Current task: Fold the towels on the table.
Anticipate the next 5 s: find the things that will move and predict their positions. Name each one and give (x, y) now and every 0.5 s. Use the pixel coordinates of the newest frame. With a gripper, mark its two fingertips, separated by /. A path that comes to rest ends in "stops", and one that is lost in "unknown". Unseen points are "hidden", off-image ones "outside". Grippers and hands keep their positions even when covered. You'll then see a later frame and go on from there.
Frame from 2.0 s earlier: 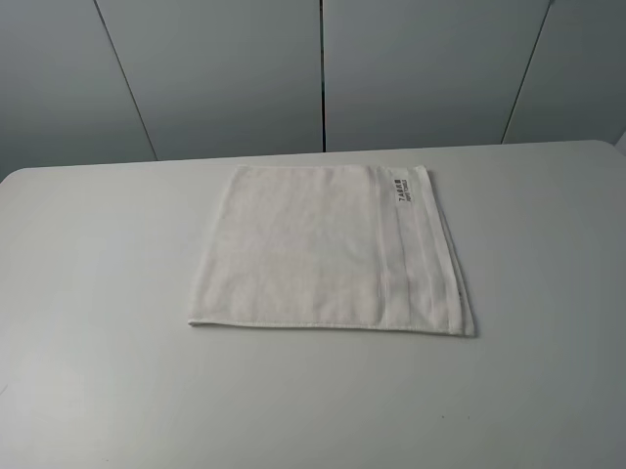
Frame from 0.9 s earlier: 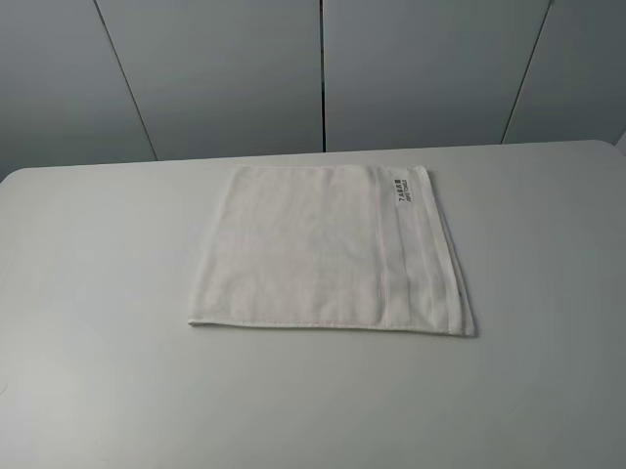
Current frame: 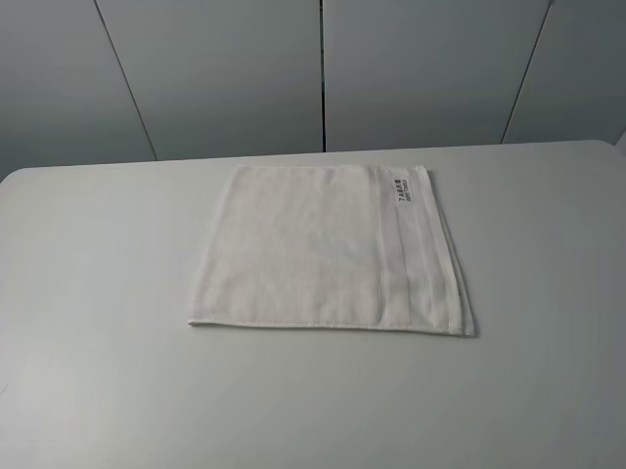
left gripper: outside outside outside (94, 238)/(100, 219) (145, 287)/(152, 253) (196, 335)/(203, 287) (203, 353)/(212, 299) (201, 359)/(212, 302) stops
right gripper: outside outside outside (508, 235)/(498, 218) (484, 272)/(480, 244) (460, 308)/(461, 269) (450, 328)/(451, 283) (456, 350)/(451, 296) (460, 367)/(455, 307) (460, 367)/(452, 307) (458, 366)/(448, 305)

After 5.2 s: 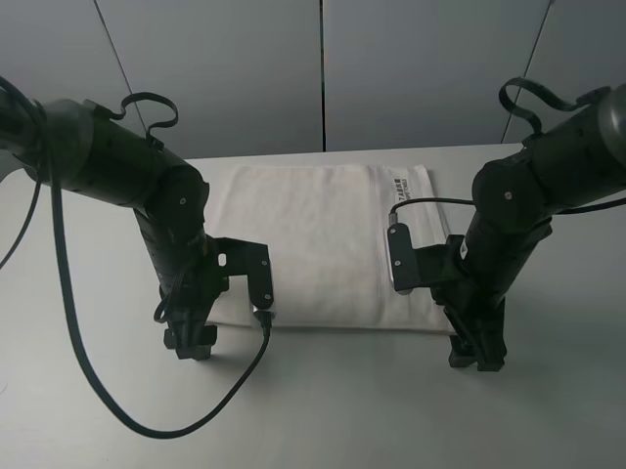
white towel: (330, 248) (329, 249) (328, 251) (328, 252) (328, 251) (324, 263) (320, 280) (318, 282) (325, 265) (324, 258) (323, 251)
left gripper: (202, 359)/(213, 302) (203, 348)/(212, 308) (205, 338)/(211, 314) (207, 328)/(209, 319) (207, 324)/(209, 316) (197, 340)/(199, 331) (186, 341)/(188, 331) (182, 330)/(184, 319) (201, 275)/(201, 264) (200, 251)/(200, 241) (198, 230)/(197, 221)
right gripper: (457, 365)/(447, 305) (451, 352)/(444, 308) (446, 338)/(441, 312) (440, 324)/(438, 315) (437, 323)/(435, 315) (444, 337)/(441, 328) (441, 359)/(439, 348) (446, 355)/(443, 344) (432, 288)/(432, 278) (424, 259)/(426, 249) (418, 233)/(420, 224)

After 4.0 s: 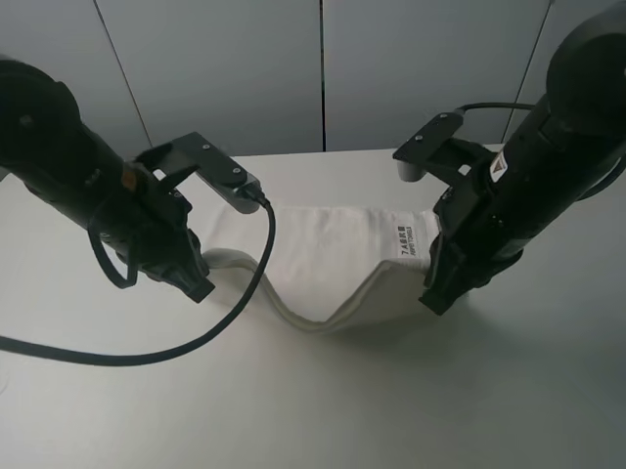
white towel: (326, 264) (324, 257) (322, 250) (321, 244) (321, 249) stops
left gripper: (202, 270)/(202, 259) (200, 249)/(200, 239) (198, 229)/(197, 219) (196, 208)/(194, 199) (200, 221)/(195, 194) (194, 230)/(199, 203) (179, 235)/(206, 224) (166, 241)/(212, 245) (169, 244)/(214, 249) stops
right gripper: (430, 282)/(430, 272) (424, 257)/(425, 247) (417, 231)/(420, 222) (411, 205)/(415, 196) (417, 225)/(423, 195) (421, 237)/(442, 204) (422, 241)/(471, 219) (422, 244)/(499, 234) (401, 229)/(473, 223) (398, 254)/(463, 243) (396, 266)/(458, 256)

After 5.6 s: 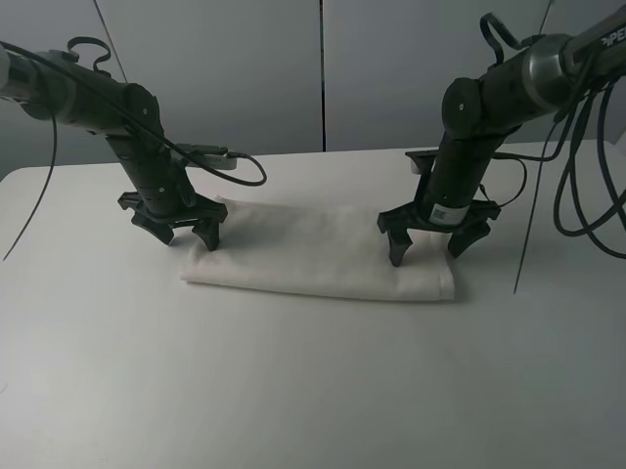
white towel: (322, 251) (320, 252) (320, 249) (307, 245) (293, 241) (281, 238) (270, 242) (262, 245) (262, 245) (263, 251) (263, 250)
left gripper: (169, 244)/(214, 249) (169, 243)/(214, 249) (169, 243)/(214, 249) (170, 245)/(215, 250) (171, 246)/(216, 251) (172, 247)/(216, 251) (170, 245)/(215, 251) (169, 235)/(214, 241) (172, 182)/(218, 187) (180, 146)/(227, 150) (166, 119)/(214, 125)
right gripper: (395, 266)/(454, 257) (405, 265)/(420, 257) (408, 256)/(421, 248) (376, 233)/(389, 227) (345, 210)/(358, 206) (312, 193)/(325, 191) (276, 199)/(289, 197) (246, 203)/(260, 202) (249, 200)/(263, 199) (205, 192)/(261, 209) (226, 194)/(287, 195)

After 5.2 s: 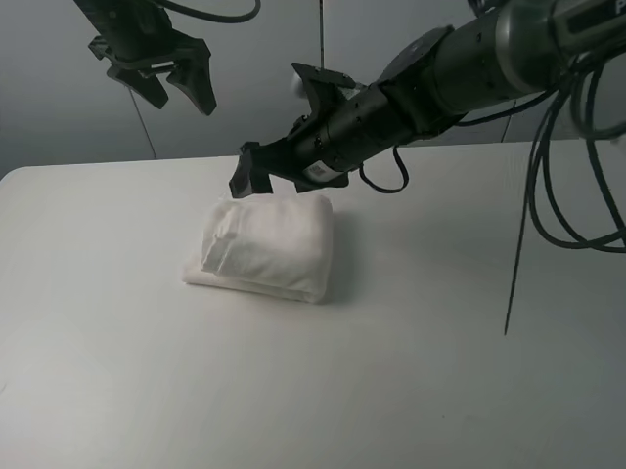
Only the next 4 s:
left gripper: (160, 107)/(208, 114) (50, 75)/(103, 83) outside outside outside outside outside outside outside
right gripper: (235, 195)/(297, 190) (369, 124)/(426, 130) outside outside outside outside outside outside outside

